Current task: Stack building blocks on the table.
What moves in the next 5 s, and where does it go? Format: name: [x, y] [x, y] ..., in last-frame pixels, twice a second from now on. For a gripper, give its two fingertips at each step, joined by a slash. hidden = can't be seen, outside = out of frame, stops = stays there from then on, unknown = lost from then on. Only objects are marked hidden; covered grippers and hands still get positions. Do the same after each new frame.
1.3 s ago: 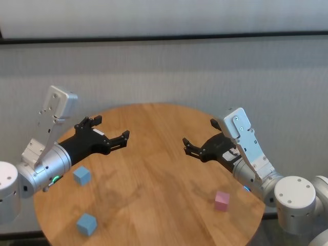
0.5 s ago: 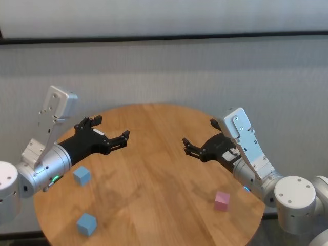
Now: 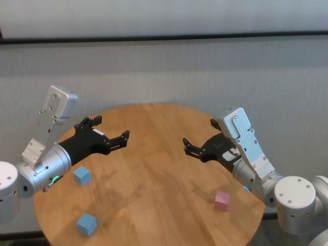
robot's left gripper: [101, 115]/[127, 129] [100, 120]/[125, 134] [92, 139]/[116, 149] [87, 167]/[109, 178] [94, 189]/[112, 206] [95, 199]/[113, 216] [91, 204]/[110, 222] [89, 205]/[109, 224] [86, 208]/[106, 226] [84, 212]/[105, 229] [82, 211]/[103, 229]

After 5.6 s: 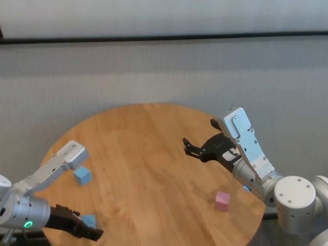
blue cube: [88, 224] [88, 224] [88, 224] [88, 225] [89, 225] [90, 226] [101, 200] [130, 190] [139, 188] [140, 191] [145, 201]
robot's left gripper: [80, 213]/[102, 230] [80, 212]/[102, 228] [81, 213]/[104, 228] [82, 214]/[103, 228] [85, 215]/[101, 226] [88, 212]/[100, 221] [103, 191]/[115, 201] [130, 178]/[139, 190] [140, 177]/[148, 190] [139, 177]/[149, 191] [137, 172]/[150, 192]

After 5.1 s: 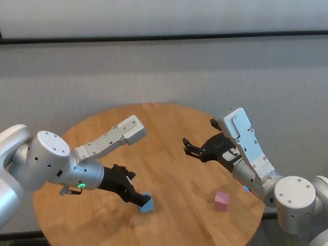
robot's left gripper: [136, 168]/[150, 188] [121, 132]/[143, 149] [90, 104]/[117, 114] [81, 116]/[108, 124] [85, 133]/[111, 144] stops
robot's right gripper: [184, 140]/[210, 123] [184, 140]/[210, 123] [184, 140]/[210, 123] [184, 140]/[210, 123] [183, 142]/[209, 125] [188, 157]/[212, 140] [201, 187]/[222, 166] [216, 209]/[233, 185] [216, 212]/[232, 188] [215, 212]/[231, 189] [214, 209]/[230, 187]

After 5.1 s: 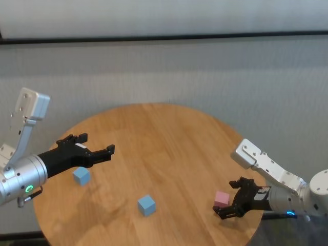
pink cube: [222, 201] [222, 201] [222, 201] [222, 200] [223, 199] [207, 197] [179, 195] [152, 193] [154, 204] [154, 199] [152, 200]
robot's right gripper: [214, 209]/[230, 187] [213, 209]/[229, 187] [212, 209]/[228, 188] [213, 207]/[227, 189] [216, 204]/[225, 192] [209, 197]/[215, 189] [174, 189]/[181, 180] [149, 199]/[155, 189] [148, 208]/[153, 198] [148, 204]/[154, 195] [146, 203]/[152, 194]

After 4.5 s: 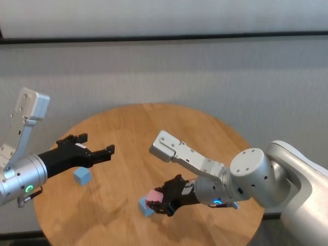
pink cube: [154, 199] [152, 200] [149, 200] stops
robot's right gripper: [148, 204]/[154, 195] [146, 203]/[152, 194] [143, 206]/[149, 196] [142, 206]/[148, 196] [142, 205]/[148, 195] [141, 204]/[147, 195] [140, 204]/[147, 195] [139, 205]/[147, 194] [137, 208]/[149, 190] [136, 195]/[154, 174] [157, 152]/[179, 133]

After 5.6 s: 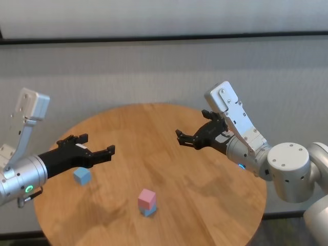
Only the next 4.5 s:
robot's left gripper: [84, 136]/[109, 147] [78, 142]/[102, 154] [78, 156]/[100, 169] [81, 156]/[102, 170] [78, 159]/[98, 173] [76, 163]/[97, 177] [77, 163]/[98, 176] [75, 165]/[95, 178] [72, 165]/[93, 177] [72, 163]/[93, 175]

